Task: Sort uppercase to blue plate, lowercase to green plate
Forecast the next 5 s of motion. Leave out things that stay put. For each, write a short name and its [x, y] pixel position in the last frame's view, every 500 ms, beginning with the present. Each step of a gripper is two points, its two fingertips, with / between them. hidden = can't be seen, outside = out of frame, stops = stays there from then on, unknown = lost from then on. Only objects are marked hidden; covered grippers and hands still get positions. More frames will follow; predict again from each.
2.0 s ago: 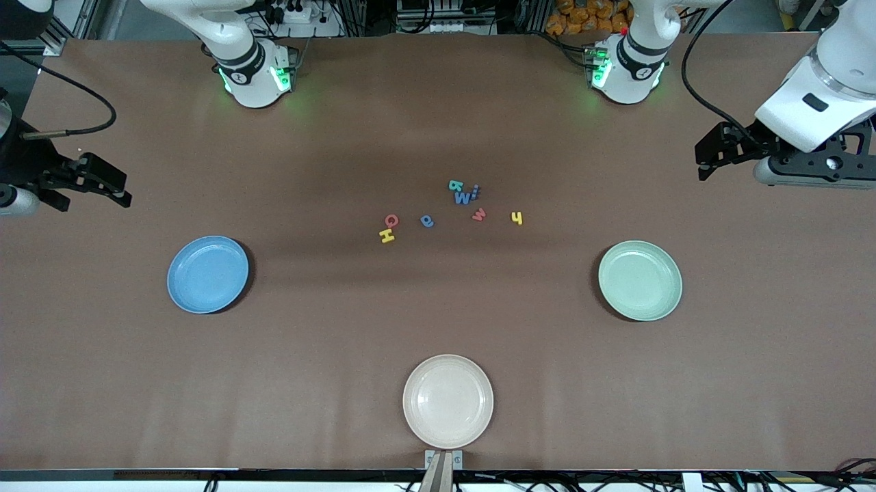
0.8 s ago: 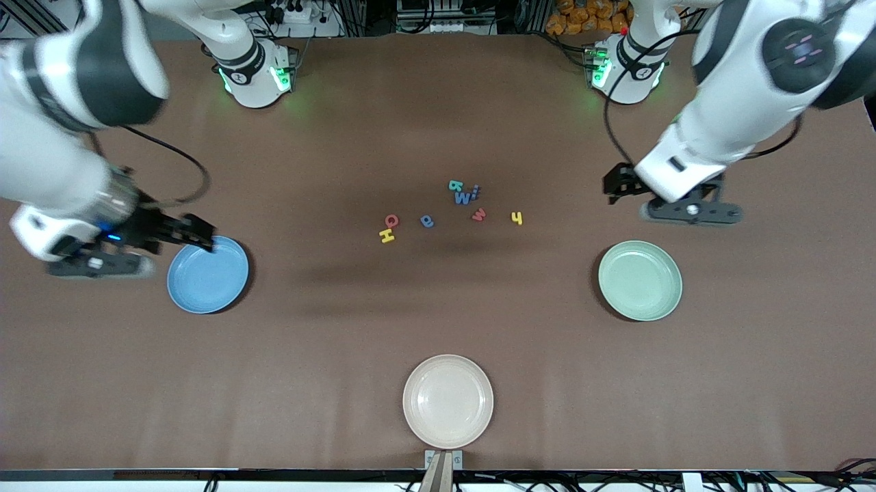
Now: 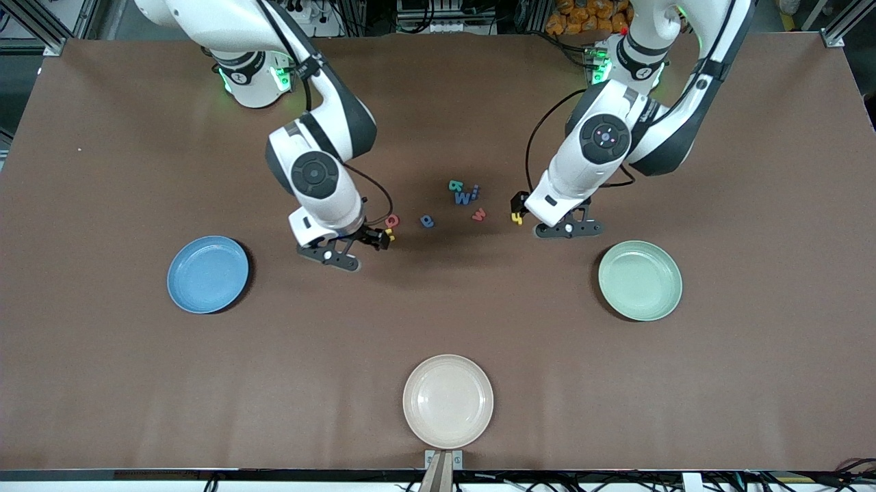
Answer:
red letter Q: [391, 220] [391, 220] [391, 220] [392, 221] [393, 223] [385, 229] [329, 257] [255, 279] [241, 279] [227, 279] [233, 282]
yellow lowercase h: [517, 217] hidden hidden hidden hidden hidden hidden hidden hidden hidden [634, 287]
robot's left gripper: [522, 214]/[561, 212] [513, 223]/[549, 221] [507, 224]/[538, 222] [504, 226]/[533, 224] [502, 224]/[527, 223] [504, 221]/[525, 220] [512, 225]/[521, 224] [572, 262]/[583, 262] [629, 276]/[639, 279] [618, 281]/[642, 290] [530, 243]/[566, 259]
robot's right gripper: [341, 235]/[377, 246] [361, 217]/[394, 227] [371, 216]/[402, 227] [376, 213]/[406, 223] [385, 218]/[402, 223] [385, 223]/[397, 227] [319, 256]/[333, 259] [230, 277]/[245, 276] [189, 277]/[211, 274] [189, 275]/[229, 270] [271, 257]/[309, 263]

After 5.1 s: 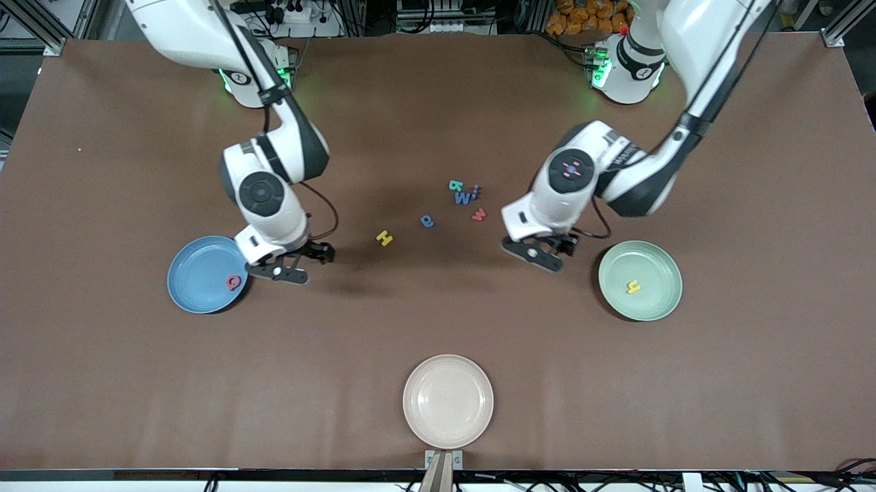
yellow uppercase H: [385, 238] [385, 238] hidden [385, 238] [385, 238] [385, 239] hidden hidden [205, 272] stops
robot's left gripper: [521, 237]/[557, 252] [470, 195]/[500, 212] [465, 187]/[489, 202] [463, 187]/[485, 198] [466, 188]/[485, 197] [467, 188]/[483, 196] [473, 192]/[477, 193] [474, 195]/[478, 196] [508, 214]/[512, 215] [601, 254]/[605, 256] [628, 270]/[633, 271]
robot's right gripper: [283, 253]/[319, 261] [341, 234]/[369, 254] [372, 233]/[394, 257] [376, 231]/[399, 253] [376, 233]/[398, 252] [385, 239]/[394, 246] [338, 248]/[350, 254] [224, 269]/[238, 270] [169, 272]/[191, 269] [195, 269]/[236, 266] [321, 240]/[357, 247]

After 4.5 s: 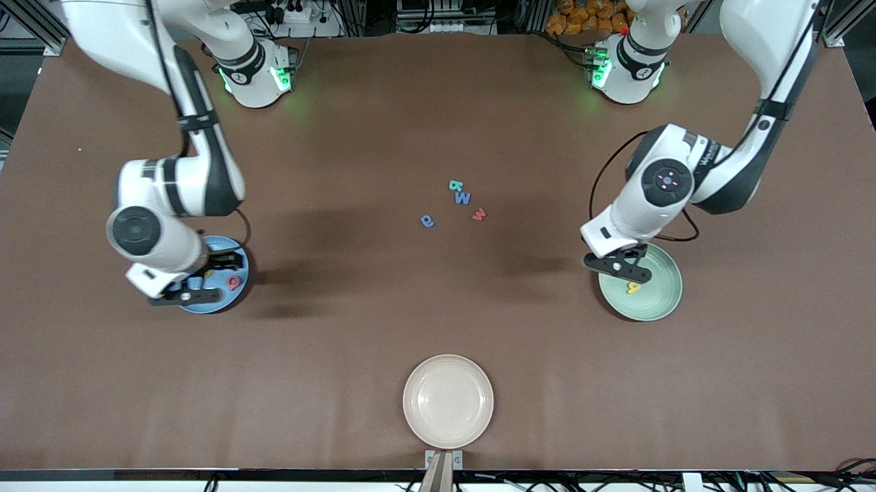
robot's left gripper: [601, 254]/[605, 256] [628, 270]/[633, 271] [611, 267]/[640, 278] [540, 249]/[577, 256] [512, 236]/[549, 240] stops
robot's right gripper: [195, 269]/[236, 266] [321, 240]/[357, 247] [390, 227]/[421, 240] [411, 213]/[442, 227] [450, 177]/[481, 187] [440, 185]/[473, 190] [438, 187]/[471, 192] [439, 184]/[471, 189] [439, 183]/[470, 188] [452, 186]/[465, 188] [441, 199]/[454, 203]

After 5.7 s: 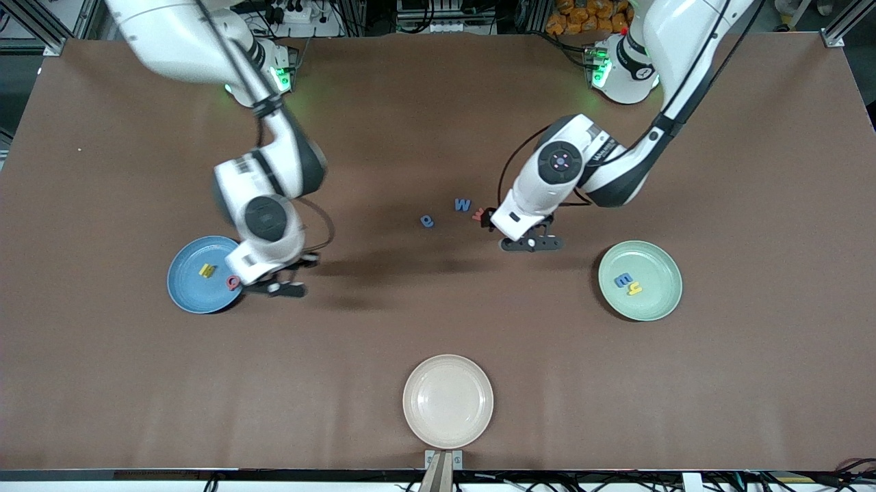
robot's left gripper: [492, 229]/[529, 228] [449, 218]/[485, 213] [419, 211]/[451, 204] [414, 217]/[441, 210] [412, 219]/[438, 212] [410, 221]/[434, 214] [417, 221]/[438, 214] [419, 219]/[438, 212] [419, 220]/[436, 214] [422, 219]/[431, 216] [424, 233]/[435, 231]
robot's right gripper: [285, 261]/[301, 263] [190, 277]/[207, 276] [182, 277]/[224, 273] [187, 276]/[229, 273] [187, 276]/[229, 273] [187, 275]/[229, 272] [187, 275]/[229, 272] [188, 275]/[230, 272] [188, 275]/[230, 272] [191, 275]/[233, 271] [197, 275]/[239, 272]

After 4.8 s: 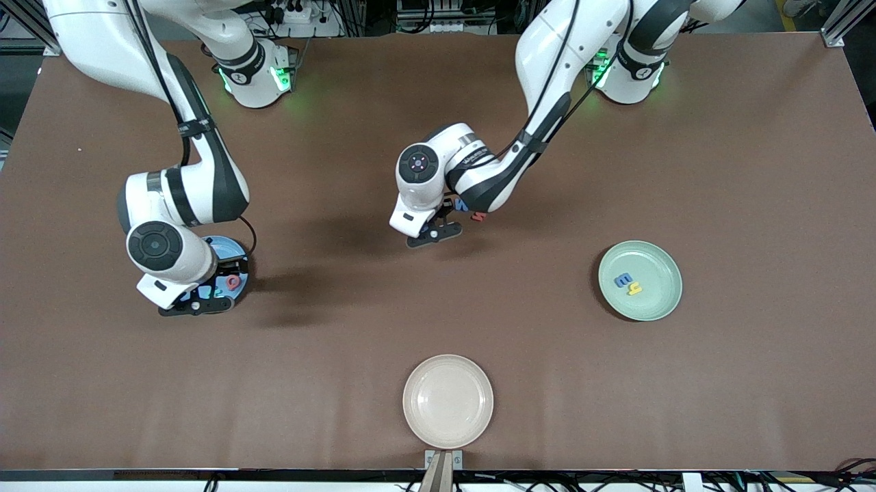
robot's left gripper: [421, 224]/[430, 221] [457, 250]/[468, 249] [544, 261]/[556, 263] [587, 255]/[599, 258] [616, 256]/[627, 258] [621, 259]/[635, 262] [608, 258]/[645, 267] [563, 248]/[600, 255] [523, 227]/[558, 239] [478, 204]/[510, 220] [471, 204]/[496, 218]
robot's right gripper: [193, 275]/[235, 271] [232, 270]/[273, 270] [372, 232]/[408, 239] [428, 200]/[461, 208] [440, 198]/[473, 204] [441, 201]/[473, 208] [447, 204]/[473, 208] [455, 207]/[469, 210] [345, 270]/[361, 273] [214, 305]/[232, 303] [183, 282]/[202, 279]

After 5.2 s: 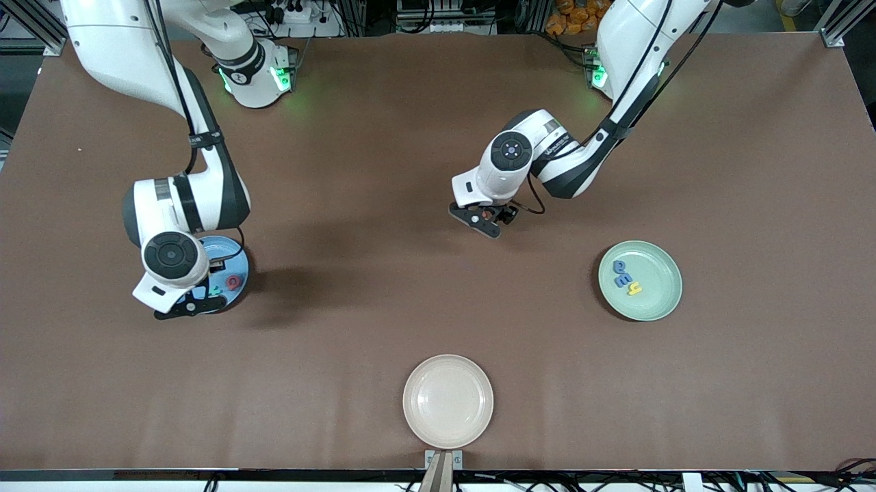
red lowercase w: [479, 215] hidden hidden hidden hidden hidden hidden hidden hidden hidden [653, 294]
robot's left gripper: [470, 204]/[494, 219] [469, 208]/[492, 221] [467, 209]/[489, 221] [470, 210]/[489, 221] [474, 213]/[490, 222] [477, 215]/[485, 220] [497, 240]/[506, 244] [590, 278]/[601, 283] [648, 285]/[666, 292] [638, 269]/[680, 278] [678, 220]/[733, 226]
robot's right gripper: [181, 273]/[200, 270] [167, 269]/[210, 263] [180, 275]/[223, 272] [137, 261]/[184, 260] [125, 222]/[174, 221] [86, 202]/[143, 196] [73, 194]/[132, 186] [71, 183]/[130, 175] [81, 198]/[138, 191] [57, 199]/[115, 193] [56, 198]/[114, 191]

